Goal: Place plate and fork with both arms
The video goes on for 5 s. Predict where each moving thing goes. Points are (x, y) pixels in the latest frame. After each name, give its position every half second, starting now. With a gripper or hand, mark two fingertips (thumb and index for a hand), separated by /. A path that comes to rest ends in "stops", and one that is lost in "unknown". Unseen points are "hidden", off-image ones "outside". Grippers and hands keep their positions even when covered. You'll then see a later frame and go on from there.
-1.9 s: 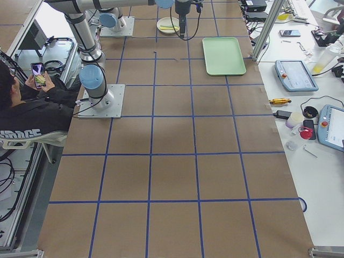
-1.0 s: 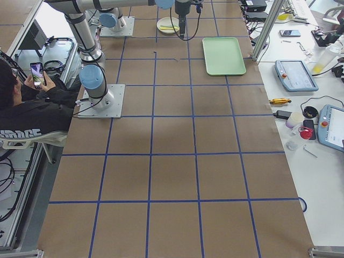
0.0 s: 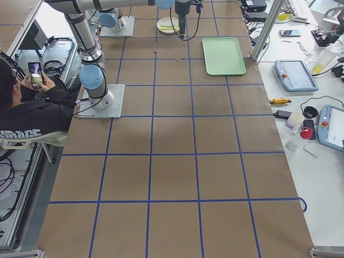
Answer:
white round plate: (169, 25) (169, 25) (169, 25) (169, 25) (169, 25) (169, 25) (169, 25) (173, 24) (180, 23) (193, 29) (208, 36)
yellow plastic fork: (169, 28) (169, 28) (169, 28) (169, 28) (169, 28) (169, 28) (169, 28) (173, 27) (180, 26) (193, 32) (208, 40)
pale green spoon: (168, 26) (168, 26) (168, 26) (168, 26) (168, 26) (168, 26) (168, 26) (172, 25) (179, 23) (192, 29) (207, 37)
robot's left gripper: outside outside outside outside/(179, 6) (172, 6)/(172, 12) (169, 13)/(170, 19) (169, 15)/(169, 19) (170, 16)/(170, 18) (178, 14)/(178, 14) (193, 14)/(193, 14) (211, 25)/(211, 25)

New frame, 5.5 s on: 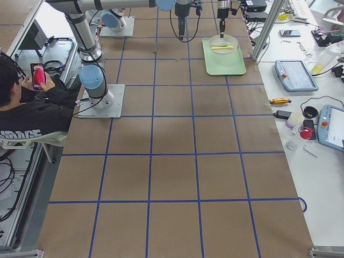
white round plate: (223, 44) (224, 47) (224, 51) stops
yellow plastic fork: (223, 48) (223, 51) (224, 54) stops
pale green spoon: (221, 45) (222, 48) (223, 51) stops
robot's left gripper: (221, 37)/(221, 37) (222, 44)/(222, 44) (223, 44)/(223, 44) (217, 29)/(218, 32) (198, 0)/(199, 5) outside outside stops
robot's right gripper: (181, 30)/(181, 40) (181, 30)/(181, 40) (181, 30)/(181, 40) (181, 30)/(181, 40) (181, 30)/(181, 40) (181, 30)/(181, 40) (183, 30)/(183, 40) (197, 33)/(198, 43) (216, 41)/(217, 50) (225, 48)/(226, 56) (223, 51)/(224, 58)

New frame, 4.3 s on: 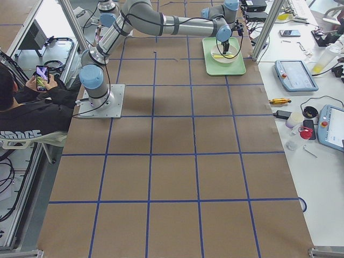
yellow plastic fork: (224, 56) (224, 56) (224, 56) (224, 56) (224, 56) (224, 56) (224, 55) (225, 56) (225, 62) (225, 68) (225, 70)
hand on the right: (52, 75)/(47, 78) (50, 74)/(47, 78) (49, 74)/(46, 78) (47, 73)/(45, 77) (47, 73)/(44, 77) (46, 73)/(44, 77) (46, 77)/(47, 77) (46, 80)/(49, 77) outside outside outside
robot's right gripper: (222, 45)/(223, 54) (224, 50)/(225, 57) (222, 52)/(223, 59) (220, 54)/(221, 60) (220, 55)/(221, 60) (219, 57)/(220, 60) (221, 53)/(221, 55) (223, 58)/(224, 60) (220, 65)/(221, 68) (219, 65)/(221, 70) (218, 51)/(220, 61)

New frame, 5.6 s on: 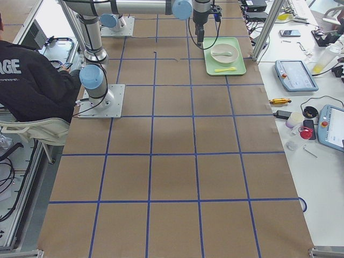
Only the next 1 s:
robot's right gripper: (197, 36)/(199, 47) (180, 39)/(181, 50) (180, 38)/(181, 48)

